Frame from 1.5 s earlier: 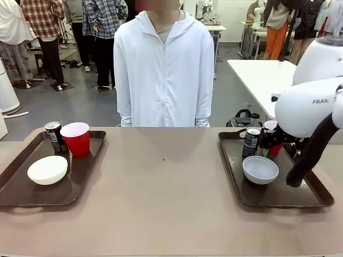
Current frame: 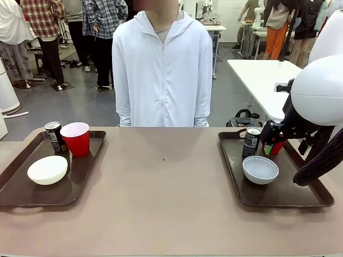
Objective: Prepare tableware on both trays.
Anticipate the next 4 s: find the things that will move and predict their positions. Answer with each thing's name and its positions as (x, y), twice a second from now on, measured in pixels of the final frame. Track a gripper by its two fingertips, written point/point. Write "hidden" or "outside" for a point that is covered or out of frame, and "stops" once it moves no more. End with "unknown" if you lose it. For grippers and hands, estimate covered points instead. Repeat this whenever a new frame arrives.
robot's right gripper: (300, 152)/(268, 152) (300, 152)/(268, 151) (330, 140)/(305, 136) outside/(334, 134) outside outside outside outside outside

